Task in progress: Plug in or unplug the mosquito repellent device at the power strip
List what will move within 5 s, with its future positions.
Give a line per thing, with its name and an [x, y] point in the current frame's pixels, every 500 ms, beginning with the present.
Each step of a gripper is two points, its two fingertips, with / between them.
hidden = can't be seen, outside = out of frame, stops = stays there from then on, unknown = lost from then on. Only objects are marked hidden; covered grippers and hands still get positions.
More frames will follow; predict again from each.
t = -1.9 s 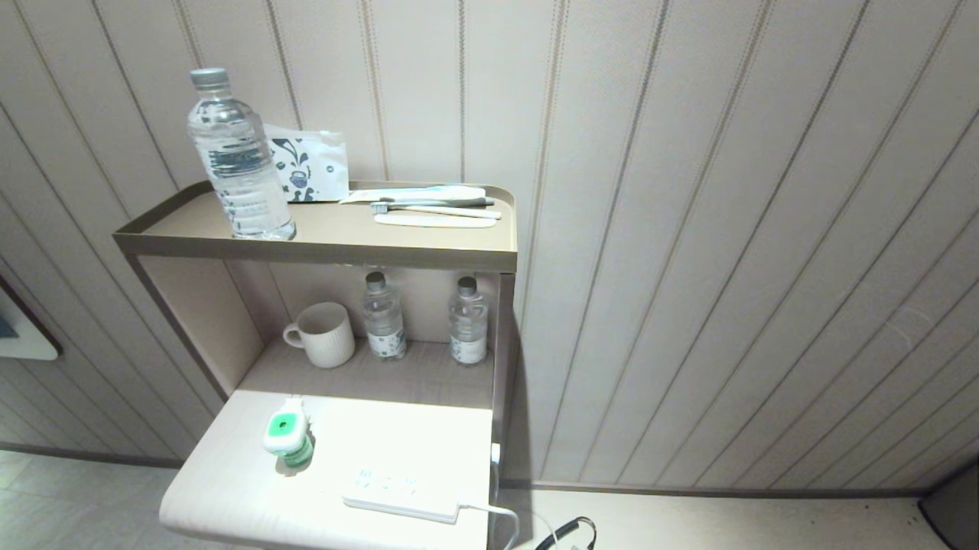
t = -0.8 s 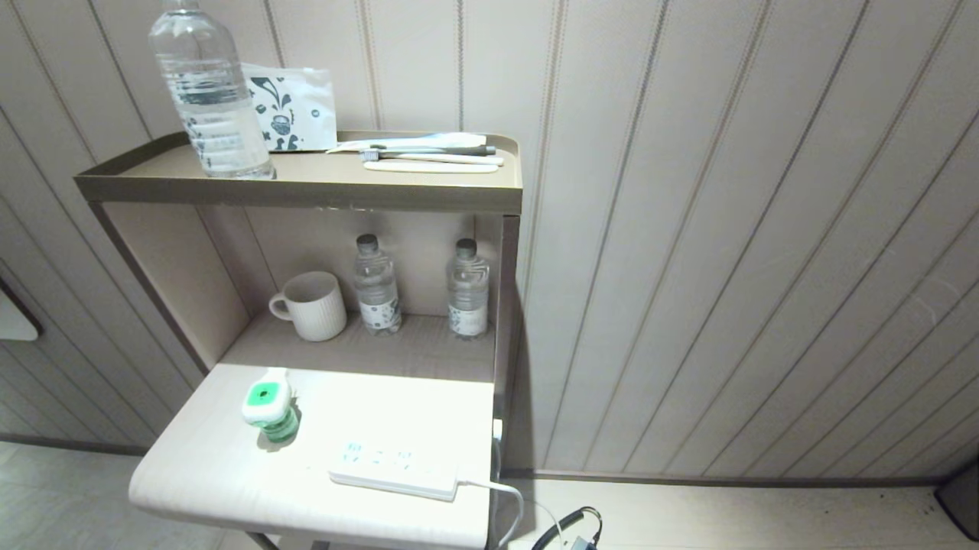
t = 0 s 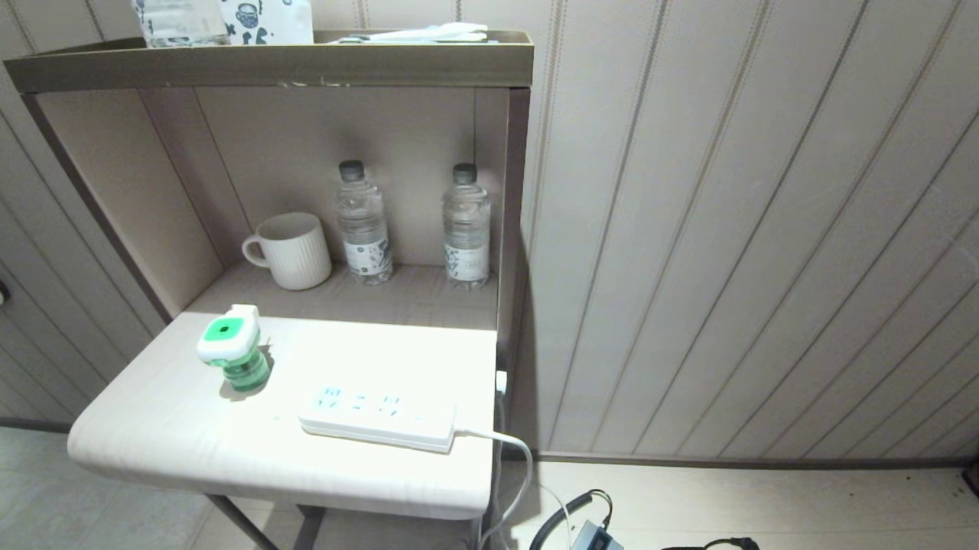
green and white mosquito repellent device: [234, 347] [208, 305] stops
robot's left gripper: outside outside outside [36, 449]/[39, 450] [84, 422]/[138, 430] [121, 348]/[200, 350] [141, 326]/[233, 325] [145, 303]/[242, 297] [152, 299]/[247, 283] [166, 295]/[259, 277] [179, 294]/[271, 276]

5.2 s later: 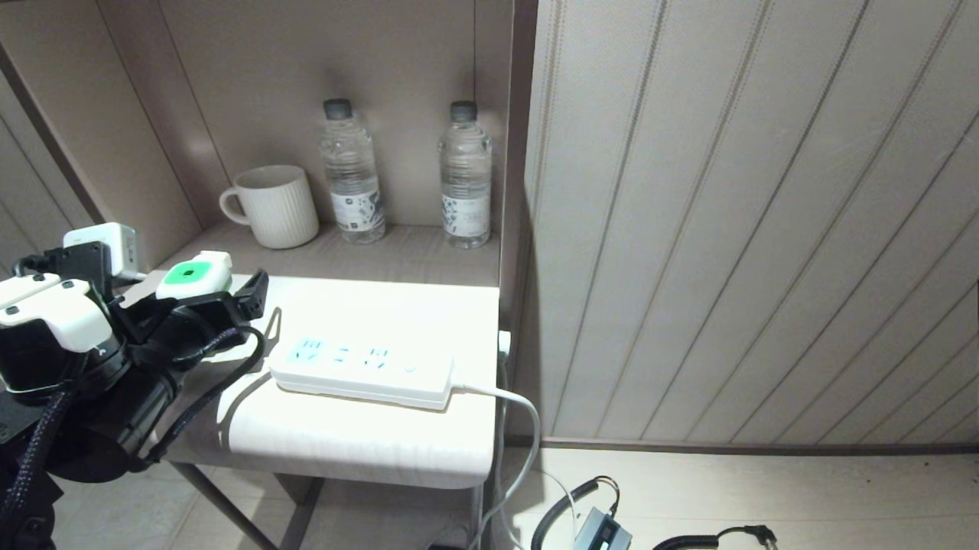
green and white mosquito repellent device: [203, 299] [203, 299] [203, 299] [196, 299] [173, 281] [112, 284] [46, 312] [42, 344] [52, 363] [82, 360] [98, 361]
robot's left gripper: [179, 291]/[271, 273] [167, 284]/[261, 262] [163, 284]/[258, 262] [184, 279]/[235, 266] [162, 259]/[217, 247] [107, 252]/[173, 249] [51, 271]/[126, 271] [56, 329]/[125, 327] [72, 315]/[138, 309] [128, 332]/[190, 325] [129, 338]/[191, 331]

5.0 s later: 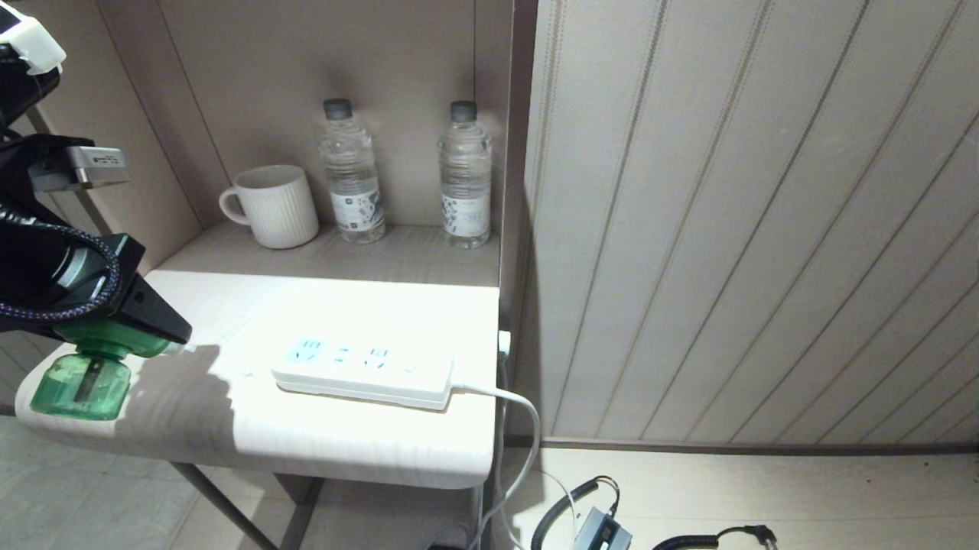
green and white mosquito repellent device: [98, 361] [86, 374] [84, 392] [134, 418] [202, 422] [253, 432] [303, 439] [322, 445] stops
robot's left gripper: [129, 338]/[191, 331] [114, 350]/[178, 344] [117, 366]/[180, 359] [159, 395]/[219, 387] [221, 408]/[280, 395] [257, 420]/[313, 408] [304, 425]/[357, 418] [317, 434]/[367, 429] stops

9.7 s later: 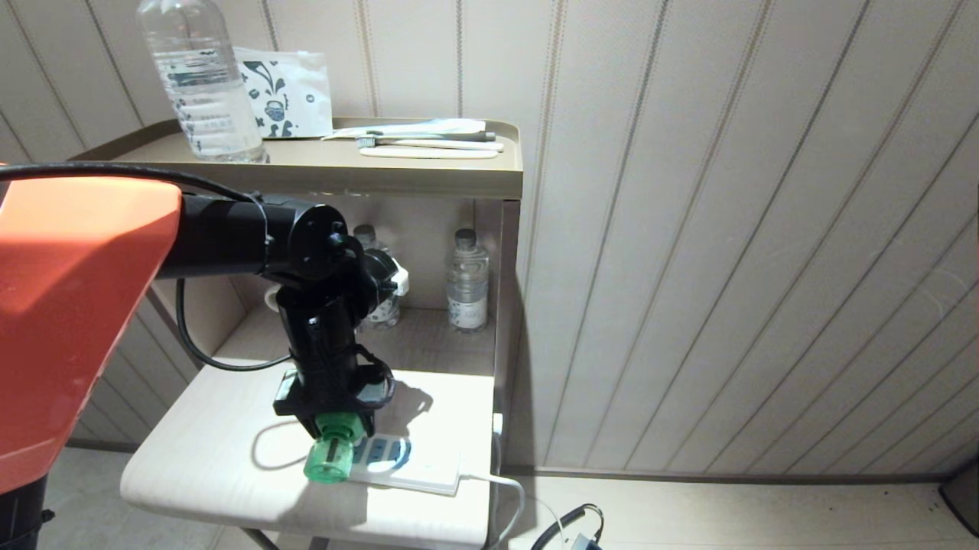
robot's left gripper: [332, 432]/[377, 429] [333, 438]/[378, 436] [337, 442]/[381, 441] [338, 442]/[382, 441] [337, 434]/[381, 432] [327, 432]/[394, 429] [314, 414]/[396, 409] [287, 443]/[391, 443] [194, 433]/[253, 432] [77, 436]/[80, 435] [8, 499]/[11, 499]

